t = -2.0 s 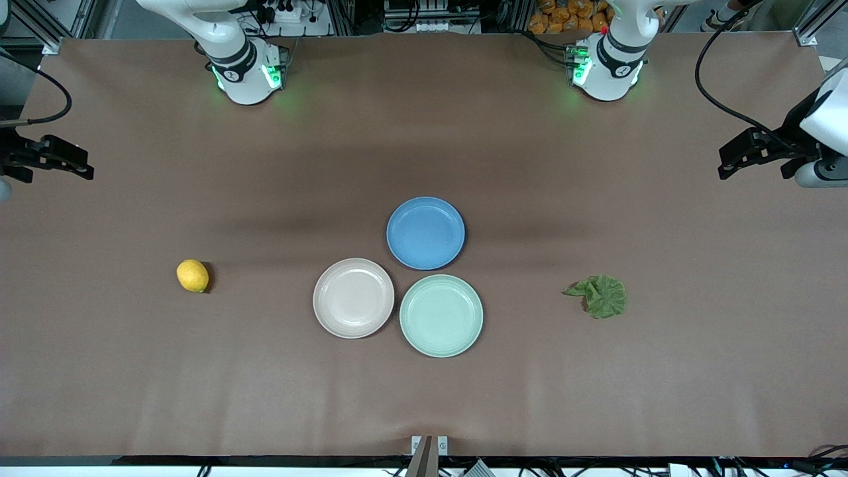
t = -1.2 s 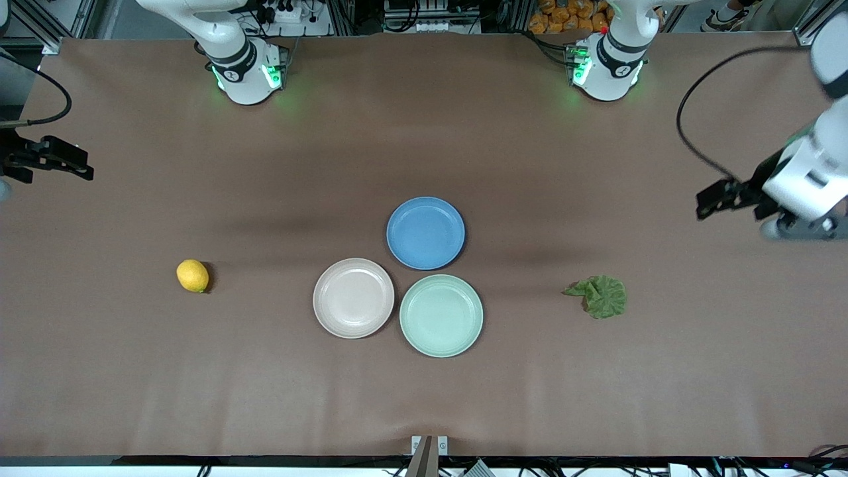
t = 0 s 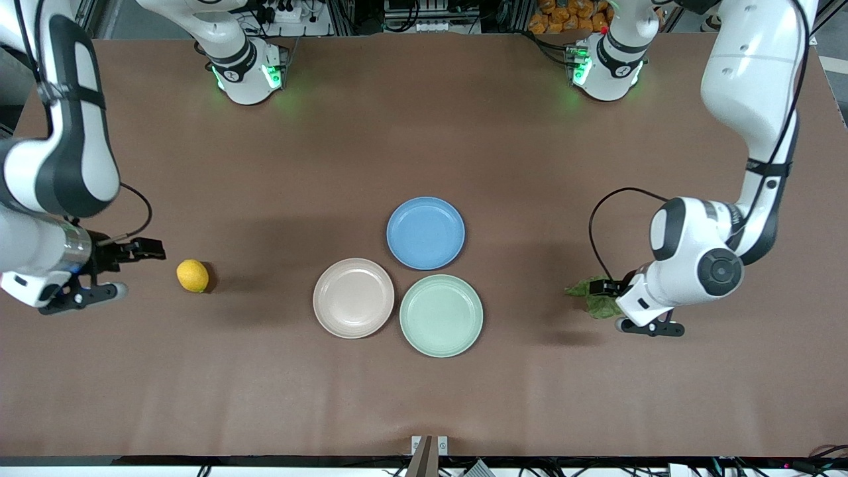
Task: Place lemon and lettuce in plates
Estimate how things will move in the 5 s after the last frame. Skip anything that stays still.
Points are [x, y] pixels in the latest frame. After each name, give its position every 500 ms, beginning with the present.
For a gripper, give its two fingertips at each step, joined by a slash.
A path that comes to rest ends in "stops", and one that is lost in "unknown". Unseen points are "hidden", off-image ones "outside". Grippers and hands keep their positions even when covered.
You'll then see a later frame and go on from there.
yellow lemon: [193, 276] [193, 276] [193, 276] [193, 276] [193, 276] [193, 276] [194, 276] [195, 276] [201, 278] [211, 283] [240, 286]
green lettuce leaf: [600, 295] [600, 296] [603, 297] [604, 298] [593, 294] [541, 278] [495, 287] [450, 300] [434, 311] [432, 321] [431, 326]
robot's left gripper: [593, 293]/[630, 296] [587, 293]/[619, 296] [594, 295]/[611, 297] [600, 297]/[601, 297] [593, 291]/[594, 291] [542, 272]/[543, 272] [474, 288]/[475, 289] [436, 297]/[437, 298] [430, 298]/[451, 309] [460, 302]/[499, 317] [525, 272]/[569, 283]
robot's right gripper: [121, 266]/[163, 255] [141, 285]/[180, 272] [153, 289]/[189, 276] [162, 289]/[198, 276] [172, 287]/[206, 275] [182, 287]/[215, 276] [184, 288]/[216, 276] [188, 287]/[215, 278] [193, 284]/[214, 278] [195, 289]/[217, 284] [241, 293]/[263, 291]

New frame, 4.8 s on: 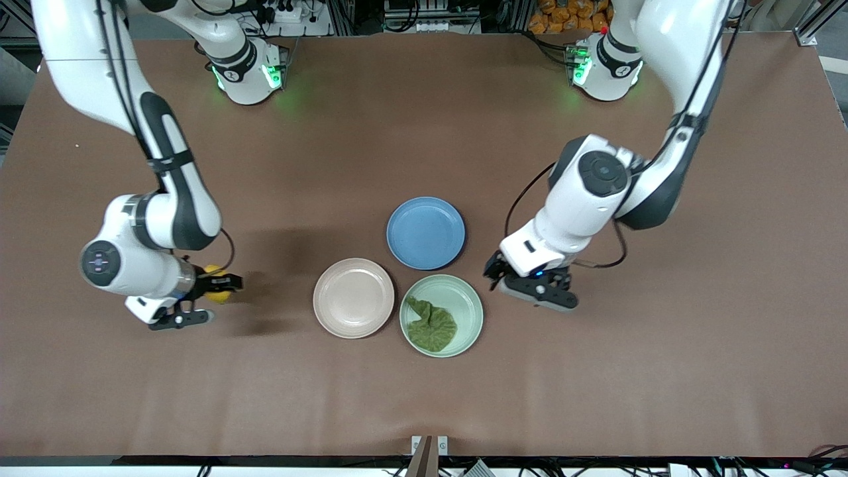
yellow lemon: [216, 285] [265, 288] [310, 290] [335, 290] [348, 288] stops
robot's left gripper: [493, 287]/[535, 301] [564, 257]/[610, 265] [638, 229]/[689, 232] [670, 216]/[723, 218] [700, 202]/[756, 203] [699, 202]/[755, 203] [703, 199]/[760, 199] stops
robot's right gripper: [215, 292]/[237, 289] [260, 294]/[283, 294] [305, 296]/[328, 297] [330, 296]/[352, 299] [341, 292]/[363, 296] [337, 290]/[370, 296] [333, 294]/[367, 300] [299, 296]/[336, 303] [252, 298]/[289, 301] [202, 299]/[241, 303] [144, 283]/[184, 288]

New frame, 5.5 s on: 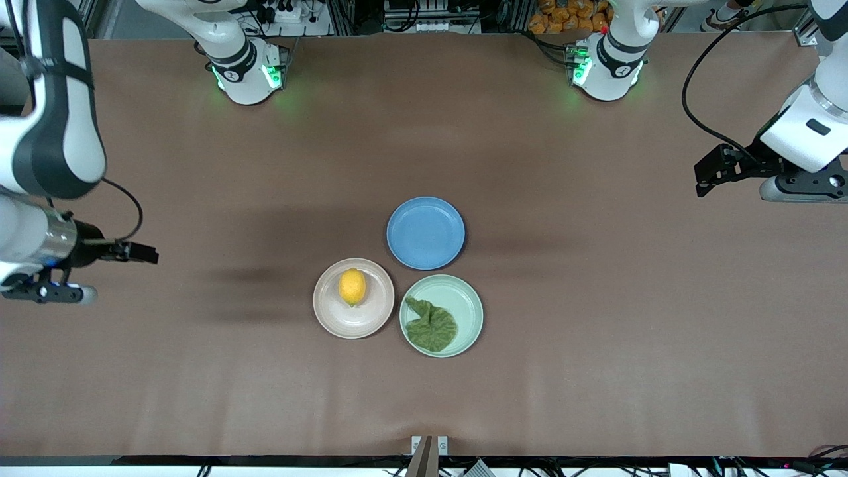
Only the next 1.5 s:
robot's right gripper: [113, 256]/[156, 259] [82, 215]/[129, 217] [46, 185]/[96, 187] [38, 172]/[90, 174]

